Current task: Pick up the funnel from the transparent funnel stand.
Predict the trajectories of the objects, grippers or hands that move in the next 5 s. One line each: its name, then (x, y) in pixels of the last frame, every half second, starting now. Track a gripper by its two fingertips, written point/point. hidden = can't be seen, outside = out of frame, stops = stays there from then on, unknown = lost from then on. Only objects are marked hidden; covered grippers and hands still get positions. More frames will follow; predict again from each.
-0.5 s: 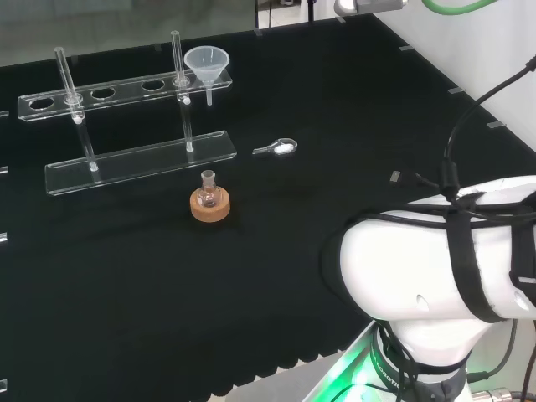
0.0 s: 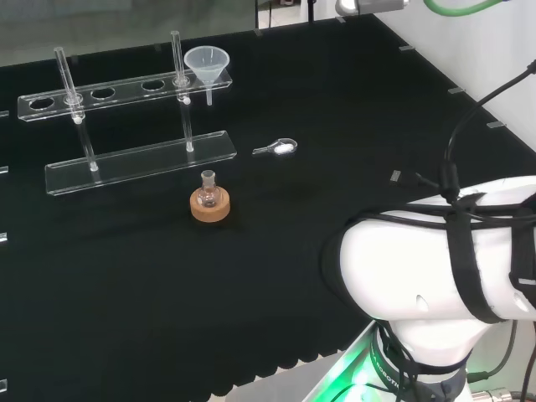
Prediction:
translucent plastic funnel: (207, 66) (207, 66) (207, 66) (207, 66) (207, 66) (207, 66) (207, 66) (207, 66) (207, 66) (207, 68) (203, 49)
robot gripper: outside outside outside outside (207, 34)/(260, 25) (199, 49)/(249, 34) (189, 70)/(233, 49) (189, 83)/(222, 59) (197, 87)/(208, 71) (196, 87)/(207, 72) (193, 70)/(204, 54)

